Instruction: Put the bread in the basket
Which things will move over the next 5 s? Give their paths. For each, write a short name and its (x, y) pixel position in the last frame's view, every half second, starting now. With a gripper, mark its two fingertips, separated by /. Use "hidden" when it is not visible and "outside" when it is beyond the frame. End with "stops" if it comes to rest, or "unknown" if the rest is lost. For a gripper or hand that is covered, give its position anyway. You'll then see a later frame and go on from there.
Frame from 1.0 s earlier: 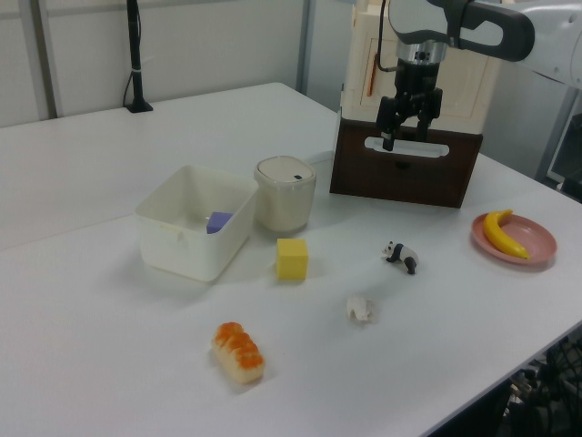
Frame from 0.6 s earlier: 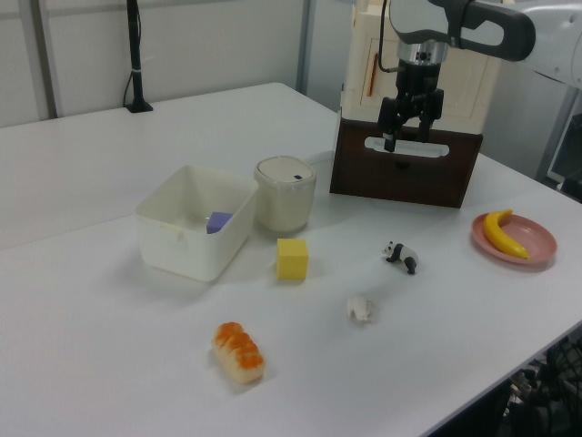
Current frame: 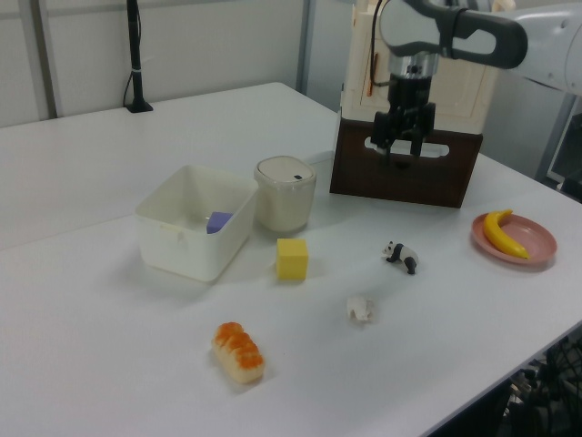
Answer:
bread roll with orange top: (237, 352) (237, 352) (237, 352) (237, 353) (236, 358) (213, 366) (210, 345) (204, 228) (214, 211) (185, 231) (185, 231)
purple block: (221, 229) (221, 229) (221, 229) (221, 229) hidden hidden hidden hidden (219, 228) (202, 225) (202, 225)
gripper: (414, 156)/(385, 165) (383, 195)/(355, 208) (341, 217)/(312, 233) (301, 269)/(267, 292) (279, 326)/(244, 355) (254, 351)/(215, 379) (233, 366)/(220, 376) (223, 243)/(215, 245) (242, 191)/(217, 192) (251, 190)/(208, 191) (308, 190)/(268, 202)

